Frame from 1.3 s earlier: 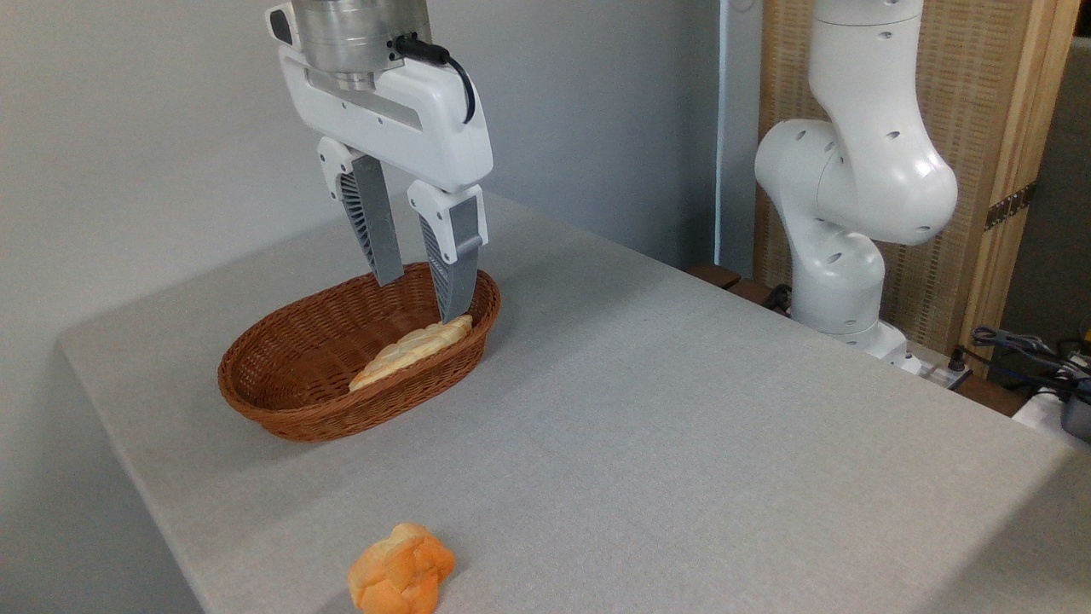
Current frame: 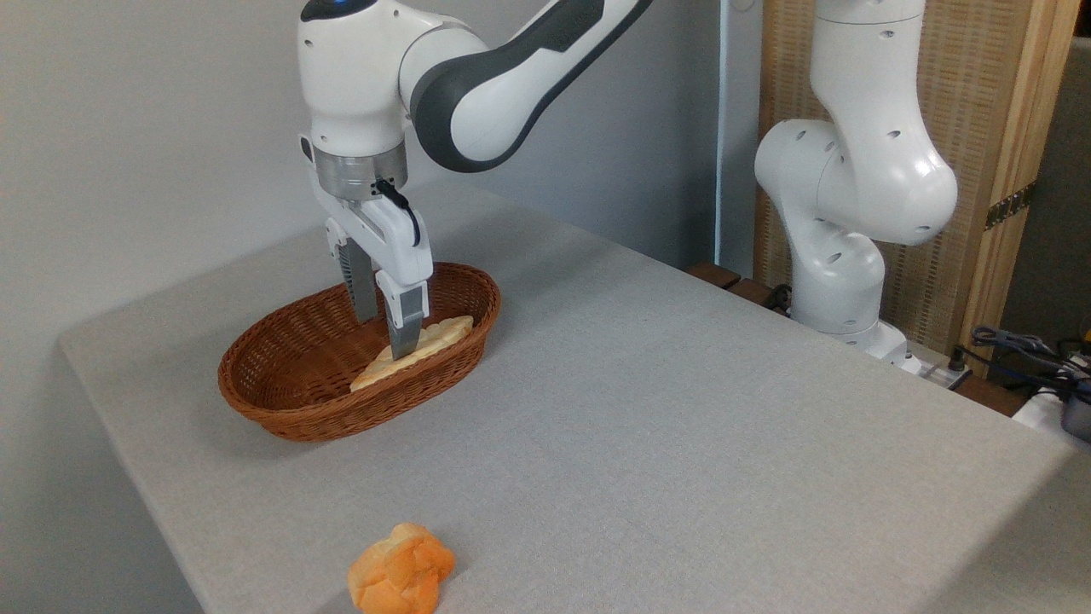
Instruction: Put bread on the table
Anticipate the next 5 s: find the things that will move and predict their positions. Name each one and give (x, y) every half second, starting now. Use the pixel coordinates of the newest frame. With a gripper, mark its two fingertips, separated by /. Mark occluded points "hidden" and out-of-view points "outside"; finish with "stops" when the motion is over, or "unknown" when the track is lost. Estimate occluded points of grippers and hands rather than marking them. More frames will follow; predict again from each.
long pale bread loaf: (414, 358) (417, 358) (419, 358) (419, 357) (411, 343) (413, 324) (464, 331) (523, 349) (557, 394) (550, 412) (551, 413)
robot gripper: (365, 321)/(402, 358) (390, 336)/(417, 370) (398, 343)/(421, 372) (406, 352)/(421, 370) (400, 342)/(407, 353) (396, 320)/(404, 329) (444, 326)/(452, 335) (490, 334)/(502, 350) (470, 319)/(505, 359) (434, 292)/(482, 334) (409, 276)/(465, 312)

